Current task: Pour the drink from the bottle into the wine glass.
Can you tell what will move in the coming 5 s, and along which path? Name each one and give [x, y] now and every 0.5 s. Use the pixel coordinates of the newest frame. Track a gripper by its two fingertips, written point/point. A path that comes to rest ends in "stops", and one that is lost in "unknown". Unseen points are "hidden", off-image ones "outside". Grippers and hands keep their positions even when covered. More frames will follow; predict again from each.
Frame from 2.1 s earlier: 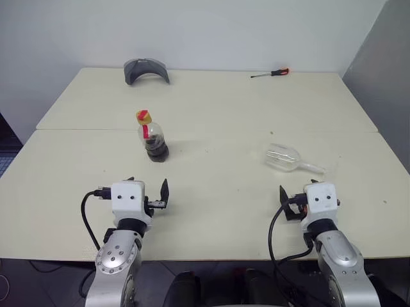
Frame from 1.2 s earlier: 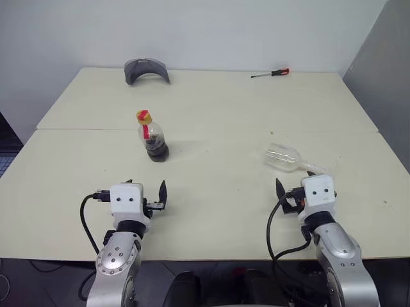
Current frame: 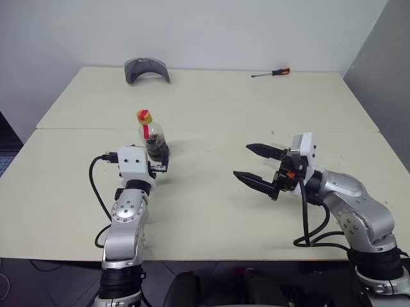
plastic bottle of dark drink: [153, 139] [153, 139] [153, 139] [154, 136] [172, 134] [193, 131] [213, 130] [212, 131] [212, 134] [219, 144] [220, 145]
yellow bottle cap with red tape: [143, 117] [143, 117] [143, 117] [145, 113] [166, 110] [192, 105] [215, 102] [212, 101] [210, 101] [209, 107] [212, 109]
left gripper: [135, 145]/[166, 148] [138, 137]/[168, 138] [141, 130]/[170, 130] [145, 125]/[166, 125] [167, 124]/[184, 127] [194, 122]/[208, 128] [218, 122]/[231, 130] [219, 122]/[230, 131] [222, 124]/[232, 134] [233, 133]/[241, 145] [233, 135]/[241, 146]
right gripper: [233, 172]/[246, 146] [233, 171]/[246, 145] [233, 170]/[246, 145] [233, 168]/[247, 142] [223, 149]/[238, 125] [209, 124]/[228, 104] [197, 103]/[218, 86] [196, 100]/[210, 89] [195, 100]/[202, 92] [194, 108]/[195, 96] [197, 113]/[198, 100]

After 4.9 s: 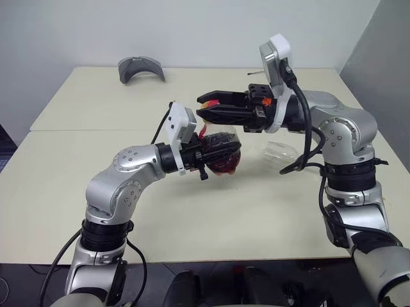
plastic bottle of dark drink: [220, 145] [219, 145] [214, 143] [206, 138] [203, 132] [205, 130] [207, 130] [208, 132] [211, 141] [205, 138] [201, 132]
yellow bottle cap with red tape: [211, 108] [216, 111] [215, 111] [204, 106] [202, 100] [203, 97] [205, 96] [206, 97] [209, 105] [201, 101] [197, 97]
left gripper: [234, 134]/[242, 145] [231, 135]/[238, 146] [226, 134]/[233, 144] [215, 128]/[223, 136] [211, 123]/[220, 131] [214, 121]/[222, 129] [215, 120]/[224, 129] [217, 122]/[225, 131] [224, 131]/[230, 141] [217, 127]/[224, 137] [211, 120]/[218, 130]
right gripper: [196, 112]/[197, 99] [201, 114]/[203, 102] [203, 115]/[207, 101] [201, 118]/[210, 92] [194, 112]/[209, 88] [187, 104]/[207, 82] [186, 100]/[203, 82] [187, 94]/[194, 86] [191, 107]/[192, 95] [195, 107]/[200, 84] [195, 97]/[209, 72]

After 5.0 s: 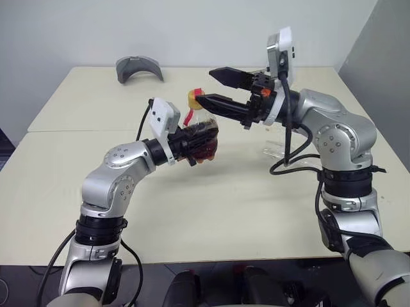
plastic bottle of dark drink: [201, 132] [205, 129] stops
yellow bottle cap with red tape: [197, 97] [201, 94] stops
right gripper: [195, 97]/[209, 72] [187, 99]/[203, 75] [194, 98]/[211, 75] [215, 105]/[230, 81] [191, 107]/[205, 81] [187, 97]/[203, 74] [188, 94]/[205, 71] [192, 94]/[209, 69] [204, 96]/[220, 71] [224, 100]/[240, 77] [209, 106]/[223, 83]

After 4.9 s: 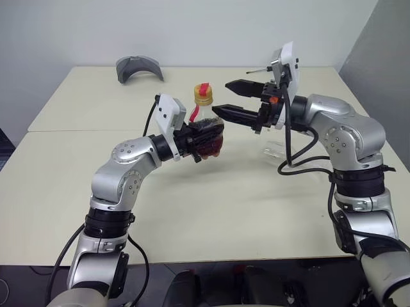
plastic bottle of dark drink: [207, 127] [207, 127] [208, 127] [209, 130] [212, 137] [210, 145] [206, 147] [204, 152] [207, 154] [210, 154] [203, 148]
yellow bottle cap with red tape: [203, 91] [204, 91] [204, 91] [206, 93] [210, 100] [220, 92] [230, 94] [254, 143] [269, 173] [273, 181] [273, 182]
left gripper: [216, 118]/[224, 127] [216, 118]/[225, 127] [217, 118]/[225, 126] [220, 120]/[227, 129] [225, 128]/[232, 138] [222, 136]/[229, 147] [218, 139]/[225, 149] [216, 144]/[223, 154] [219, 146]/[227, 157] [222, 146]/[229, 156] [212, 140]/[221, 149]
right gripper: [211, 108]/[225, 85] [201, 100]/[215, 77] [195, 93]/[204, 78] [196, 93]/[199, 82] [202, 102]/[202, 89] [212, 96]/[211, 81] [223, 97]/[222, 81] [245, 145]/[250, 134] [260, 171]/[269, 164] [264, 179]/[278, 171] [253, 180]/[274, 166]

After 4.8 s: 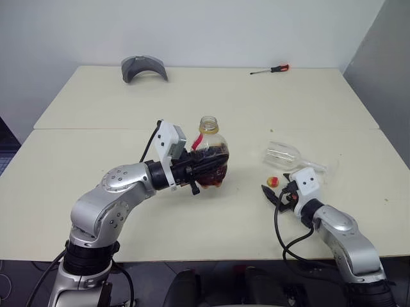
plastic bottle of dark drink: [210, 154] [192, 138] [173, 122] [128, 108] [121, 116] [126, 131] [131, 135] stops
left gripper: [222, 146]/[229, 156] [198, 131]/[208, 138] [173, 116]/[187, 120] [120, 101]/[138, 102] [113, 108]/[131, 109] [118, 123]/[134, 125] [122, 126]/[140, 128] [121, 130]/[146, 133] [115, 141]/[146, 144] [118, 155]/[148, 159] [152, 157]/[180, 166]
right gripper: [261, 185]/[283, 174] [241, 172]/[261, 154] [221, 159]/[240, 134] [200, 146]/[217, 120] [186, 141]/[204, 114] [184, 138]/[203, 112] [185, 136]/[204, 111] [186, 133]/[206, 108] [187, 134]/[206, 109] [197, 143]/[216, 120] [236, 166]/[255, 146]

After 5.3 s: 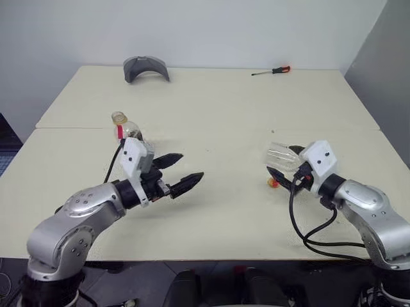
clear wine glass: [297, 162] [297, 162] [297, 162] [298, 160] [297, 157] [293, 154] [226, 100] [195, 127] [192, 132] [204, 135] [208, 122]
left gripper: [183, 155]/[204, 173] [206, 155]/[220, 179] [215, 163]/[228, 189] [220, 167]/[232, 194] [223, 168]/[234, 194] [224, 173]/[234, 201] [188, 186]/[209, 201] [156, 191]/[185, 196] [163, 182]/[192, 189] [165, 181]/[195, 189] [159, 179]/[187, 187]
right gripper: [266, 167]/[289, 146] [287, 173]/[311, 152] [300, 172]/[320, 150] [305, 171]/[319, 150] [306, 167]/[313, 152] [303, 159]/[307, 153] [227, 122]/[237, 119] [196, 147]/[204, 145] [194, 153]/[203, 150] [207, 156]/[216, 152] [206, 139]/[215, 137]

